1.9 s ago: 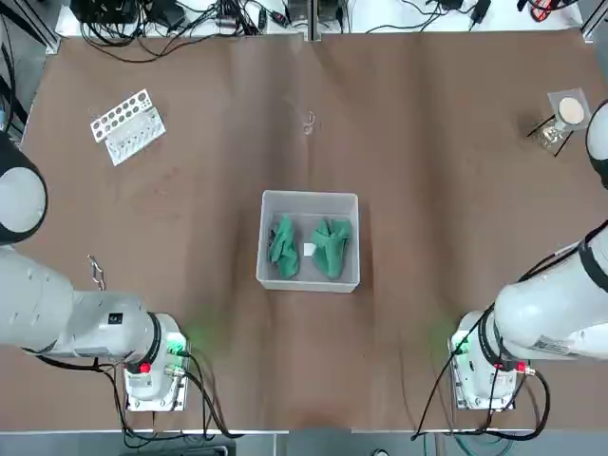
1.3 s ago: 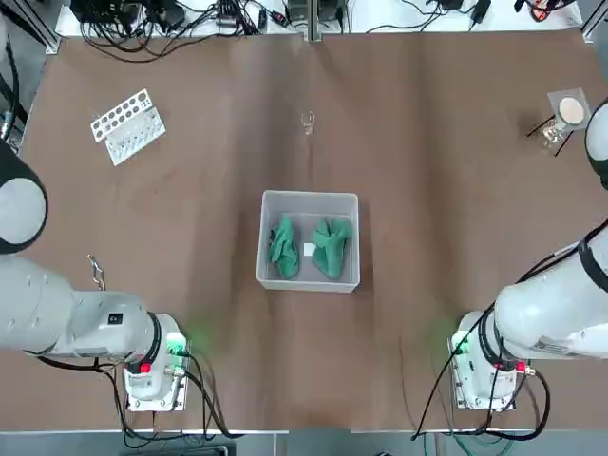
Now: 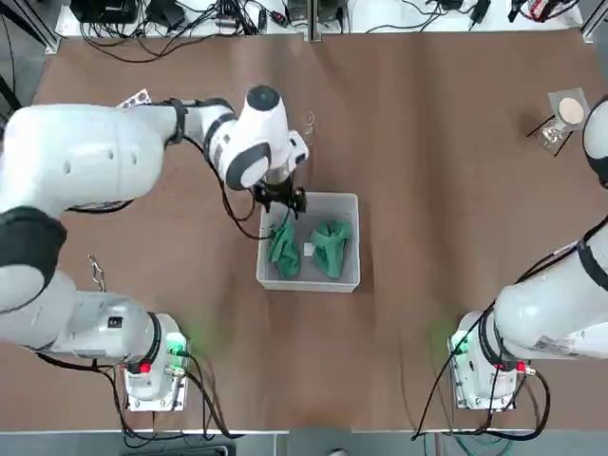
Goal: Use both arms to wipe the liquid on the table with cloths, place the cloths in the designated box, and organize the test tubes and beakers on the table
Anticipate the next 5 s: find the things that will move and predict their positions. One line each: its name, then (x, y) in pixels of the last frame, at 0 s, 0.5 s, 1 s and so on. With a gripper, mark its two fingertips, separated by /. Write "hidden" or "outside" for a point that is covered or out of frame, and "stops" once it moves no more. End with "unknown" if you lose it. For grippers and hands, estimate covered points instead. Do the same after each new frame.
green cloth: (283, 247) (283, 247) (284, 248) (281, 215) (279, 181) (268, 150) (227, 127) (218, 146) (226, 186) (212, 194) (169, 200)
green cloth: (331, 245) (331, 245) (331, 245) (330, 244) (330, 242) (330, 242) (330, 243) (328, 245) (326, 245) (333, 218) (380, 137)
left gripper: (267, 211)/(297, 215) (271, 238)/(299, 242) (275, 237)/(299, 239) (272, 202)/(291, 203) (269, 167)/(283, 167) (258, 134)/(268, 134) (215, 111)/(226, 110) (206, 131)/(217, 129) (216, 173)/(225, 171) (200, 182)/(209, 180) (157, 189)/(168, 186)
right gripper: (510, 21)/(532, 21) (455, 57)/(481, 57) (396, 96)/(424, 100) (369, 125)/(392, 132) (342, 155)/(360, 164) (319, 185)/(334, 195) (311, 218)/(329, 227) (309, 235)/(326, 241) (312, 237)/(322, 241) (322, 205)/(329, 209) (375, 122)/(383, 127)

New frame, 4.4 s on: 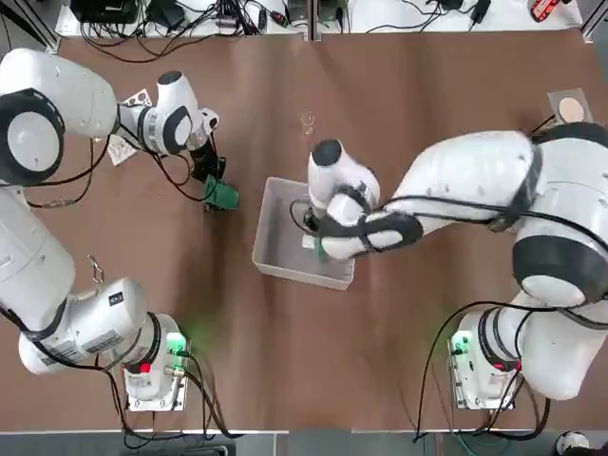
green cloth: (220, 194) (179, 196) (131, 219) (145, 211) (210, 176) (235, 158) (213, 162) (157, 196) (119, 218) (135, 191) (189, 192)
green cloth: (324, 237) (368, 138) (427, 136) (471, 152) (475, 155) (460, 151) (473, 150) (463, 138) (456, 147) (490, 157) (468, 148)
left gripper: (208, 181)/(218, 180) (166, 184)/(177, 181) (122, 206)/(132, 204) (140, 196)/(149, 194) (205, 162)/(214, 159) (224, 146)/(234, 143) (200, 153)/(209, 150) (143, 185)/(153, 182) (105, 207)/(114, 203) (122, 176)/(132, 173) (178, 177)/(188, 174)
right gripper: (312, 225)/(319, 229) (362, 123)/(371, 127) (426, 122)/(433, 127) (473, 138)/(479, 144) (479, 147)/(484, 154) (465, 144)/(469, 151) (479, 145)/(483, 152) (468, 135)/(472, 141) (465, 142)/(469, 148) (500, 150)/(505, 156) (477, 139)/(482, 144)

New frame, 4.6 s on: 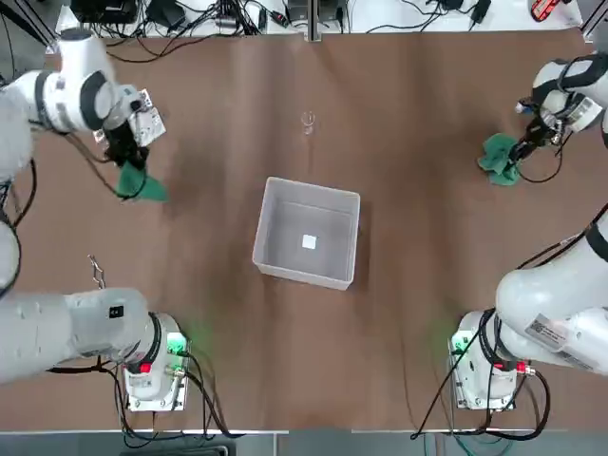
green cloth: (141, 183) (201, 195) (261, 206) (282, 239) stops
green cloth: (499, 159) (461, 146) (423, 133) (378, 157) (328, 202) (319, 217) (319, 225) (320, 233) stops
left gripper: (128, 167)/(139, 164) (190, 179)/(200, 177) (252, 191)/(261, 189) (262, 192)/(287, 190) (257, 133)/(284, 127) (263, 117)/(288, 110) (273, 113)/(293, 105) (282, 108)/(298, 99) (285, 108)/(296, 101) stops
right gripper: (509, 152)/(514, 158) (469, 136)/(474, 141) (428, 119)/(435, 124) (380, 143)/(388, 148) (325, 190)/(332, 196) (330, 166)/(336, 173) (350, 125)/(355, 132) (371, 84)/(373, 91) (360, 95)/(359, 108) (349, 107)/(344, 124) (335, 112)/(333, 133)

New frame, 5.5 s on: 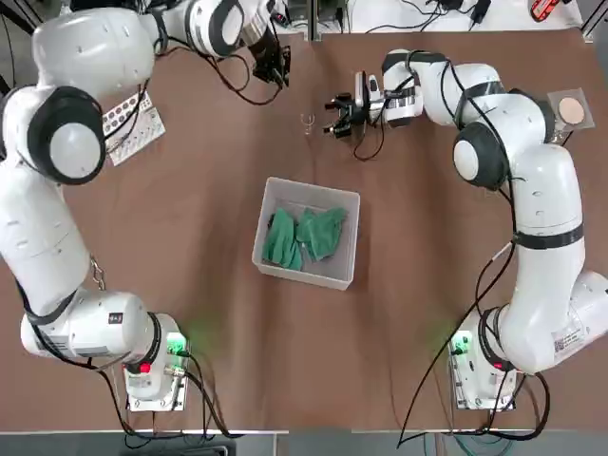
small clear glass beaker: (308, 123) (308, 123) (308, 123) (308, 123) (307, 124) (318, 114) (353, 100) (413, 90) (472, 80) (543, 85) (572, 105)
clear glass test tube: (285, 86) (239, 68) (175, 57) (126, 64) (88, 80) (90, 91) (96, 97) (101, 105) (105, 113) stops
left gripper: (281, 87)/(288, 85) (235, 68)/(242, 66) (171, 56)/(178, 54) (122, 63)/(129, 60) (84, 79)/(91, 76) (85, 89)/(92, 85) (86, 90)/(97, 83) (77, 85)/(96, 70) (68, 80)/(96, 57) (59, 34)/(85, 40) (77, 29)/(104, 29)
right gripper: (326, 105)/(324, 130) (312, 116)/(310, 141) (306, 116)/(304, 143) (305, 117)/(302, 139) (302, 119)/(300, 133) (312, 110)/(310, 122) (348, 95)/(346, 107) (407, 86)/(405, 98) (466, 76)/(465, 89) (536, 82)/(535, 94) (563, 102)/(563, 114)

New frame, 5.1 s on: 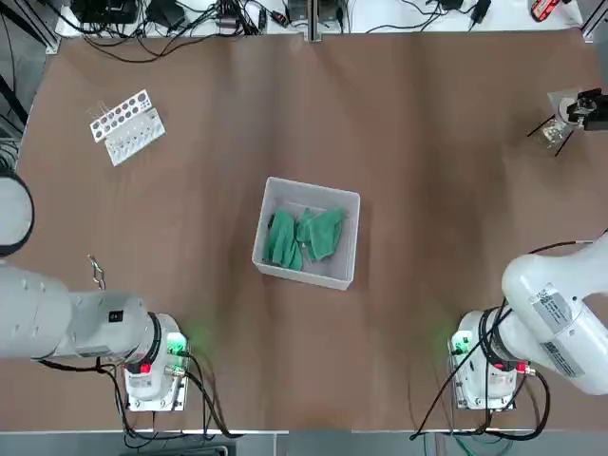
left gripper: (81, 28)/(108, 27) (88, 31)/(115, 28) (95, 33)/(121, 30) (98, 34)/(123, 30) stops
right gripper: (569, 105)/(569, 118) (568, 102)/(568, 115) (567, 99)/(567, 111) (566, 97)/(566, 114) (565, 96)/(565, 119) outside outside outside outside (507, 8)/(527, 12) (473, 28)/(494, 23)

